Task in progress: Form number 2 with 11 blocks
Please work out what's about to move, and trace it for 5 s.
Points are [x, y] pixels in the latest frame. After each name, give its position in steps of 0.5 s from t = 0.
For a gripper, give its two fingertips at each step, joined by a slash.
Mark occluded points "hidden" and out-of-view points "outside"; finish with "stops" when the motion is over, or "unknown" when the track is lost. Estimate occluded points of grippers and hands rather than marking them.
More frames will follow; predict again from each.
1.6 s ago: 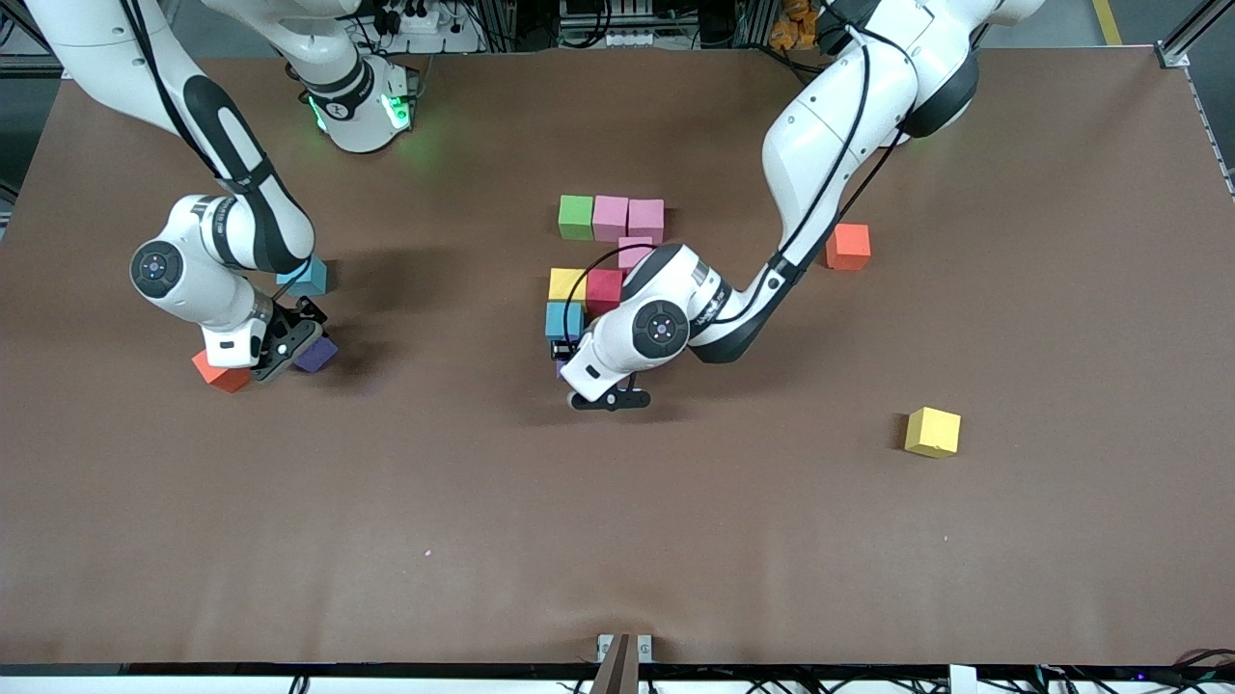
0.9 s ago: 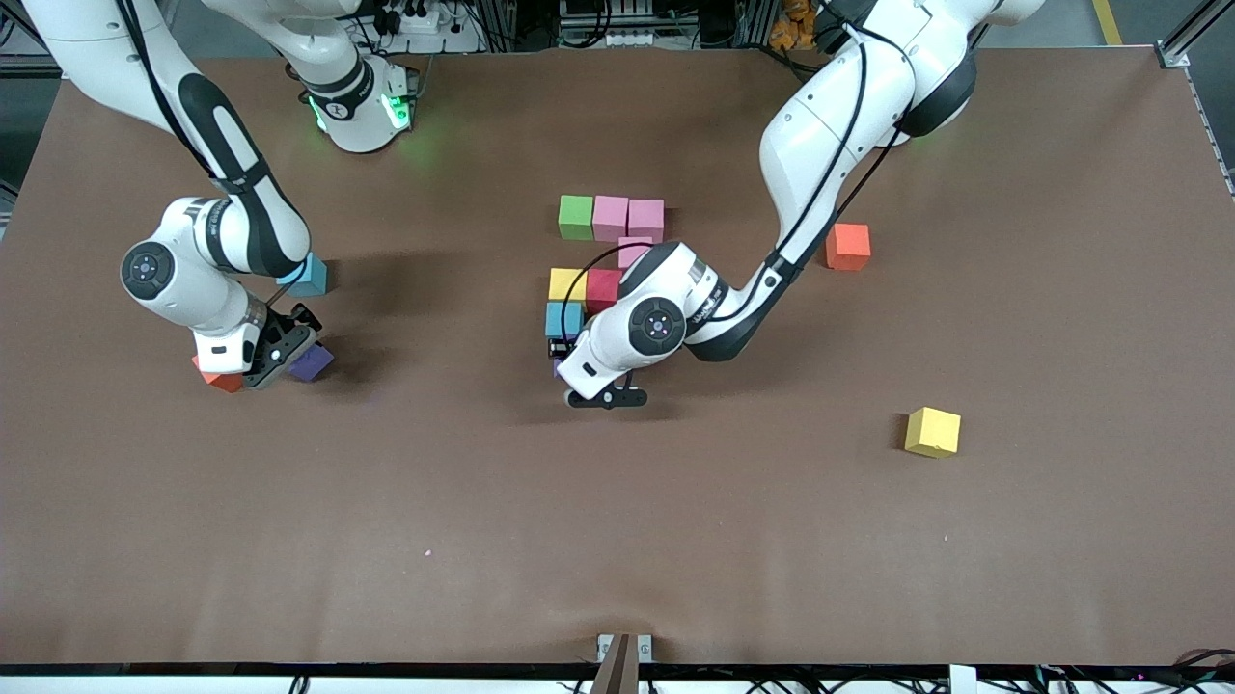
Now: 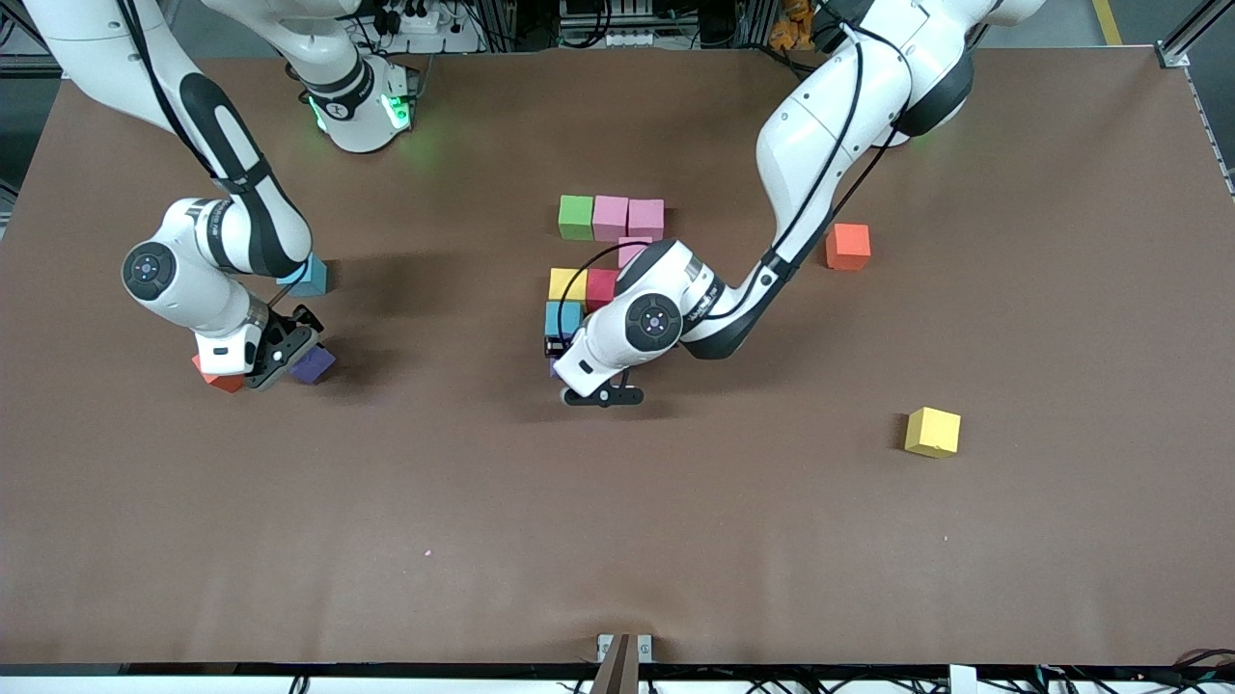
purple block: [311, 360] [311, 360] [311, 360] [319, 365] [328, 370] [339, 376] [405, 388] [485, 400] [536, 404] [580, 390] [607, 369]
robot's left gripper: [556, 354]/[585, 354] [553, 353]/[586, 353] [546, 353]/[594, 353] [545, 349]/[598, 351] [625, 343]/[682, 342] [730, 301]/[787, 296] [773, 256]/[829, 252] [789, 241]/[843, 239] [808, 245]/[862, 247] [825, 250]/[879, 253] [854, 249]/[904, 249]
robot's right gripper: [294, 368]/[317, 346] [294, 368]/[317, 346] [294, 368]/[317, 346] [295, 369]/[317, 347] [294, 370]/[317, 348] [321, 382]/[345, 360] [386, 393]/[412, 372] [467, 416]/[494, 395] [518, 409]/[548, 394] [569, 387]/[598, 371] [602, 378]/[621, 350]

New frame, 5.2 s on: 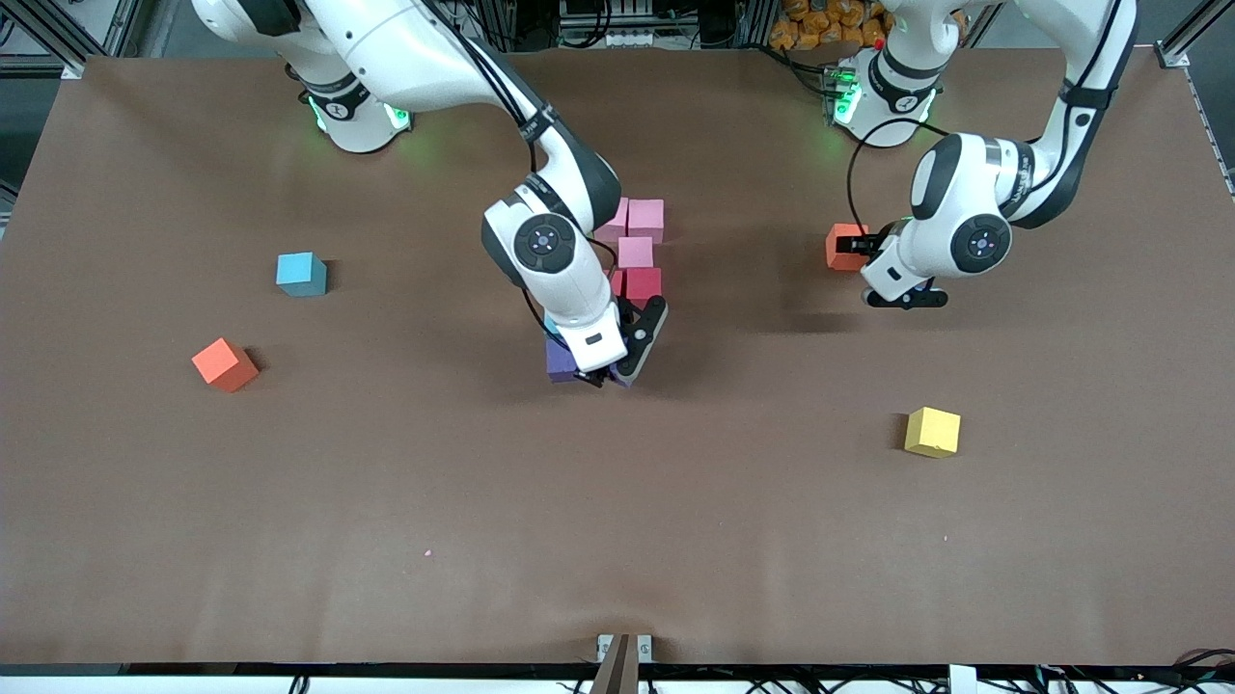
robot's left gripper: [847, 247]/[897, 247] [833, 245]/[880, 243] [827, 243]/[874, 242] [825, 246]/[870, 245] [825, 252]/[868, 251] [830, 254]/[867, 252] [828, 252]/[867, 249] [828, 249]/[868, 247] [830, 248]/[864, 247] [834, 249]/[860, 248] [843, 272]/[872, 268]
robot's right gripper: [609, 377]/[623, 347] [606, 370]/[610, 339] [605, 368]/[603, 338] [597, 370]/[595, 340] [597, 369]/[595, 340] [599, 370]/[598, 340] [604, 376]/[603, 328] [605, 371]/[604, 323] [607, 372]/[605, 324] [603, 369]/[602, 319] [538, 380]/[551, 326]

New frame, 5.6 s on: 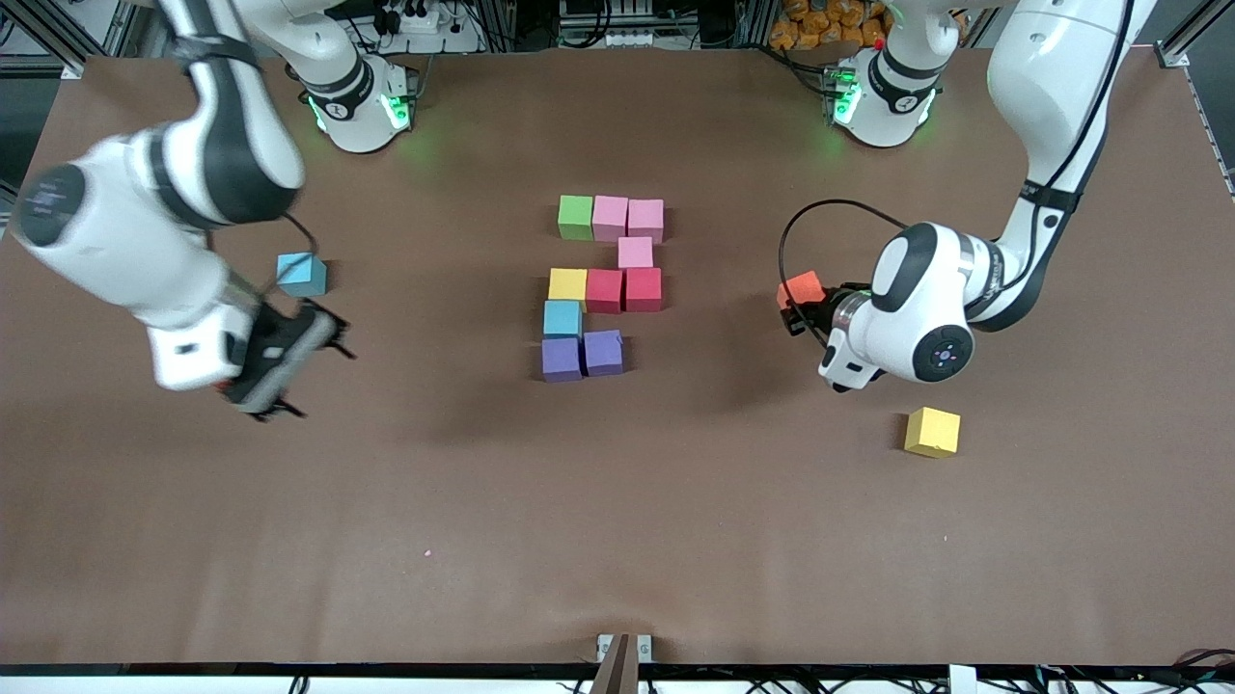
orange block: [801, 295] [758, 308] [725, 318] [713, 331] [699, 346] [680, 365] [663, 365] [658, 360] [650, 357] [642, 354] [639, 353]
robot's left gripper: [789, 307]/[816, 294] [750, 323]/[774, 305] [720, 332]/[740, 312] [691, 337]/[706, 313] [697, 362]/[705, 334] [682, 384]/[685, 355] [662, 382]/[661, 353] [659, 378]/[657, 349] [645, 372]/[642, 344] [639, 369]/[636, 341] [640, 388]/[634, 339]
robot's right gripper: [296, 410]/[343, 358] [218, 373]/[270, 329] [211, 360]/[264, 321] [199, 338]/[254, 320] [170, 320]/[228, 311] [166, 318]/[226, 308] [163, 318]/[223, 308] stops

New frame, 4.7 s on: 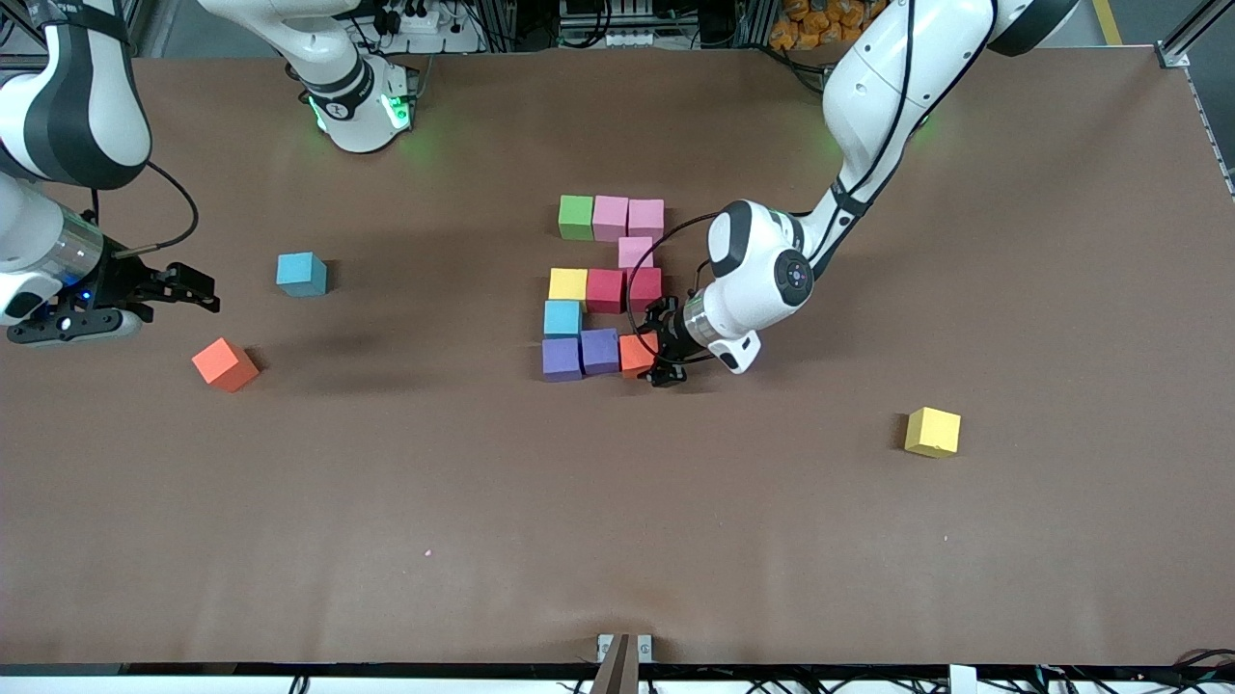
robot's left gripper: [641, 376]/[637, 337] [639, 397]/[632, 347] [647, 384]/[654, 334] [684, 357]/[713, 313] [778, 356]/[827, 319] [941, 328]/[1010, 310] [1003, 287]/[1080, 275] [1014, 264]/[1092, 251] [1033, 259]/[1111, 247] [1035, 256]/[1114, 244] [1039, 249]/[1118, 237]
robot's right gripper: [155, 316]/[216, 307] [156, 315]/[217, 306] [134, 302]/[197, 296] [95, 254]/[165, 253] [89, 248]/[166, 242] [87, 255]/[164, 251] [88, 263]/[165, 259] [84, 264]/[162, 260] [85, 265]/[163, 261] [61, 270]/[139, 269] [42, 274]/[119, 277]

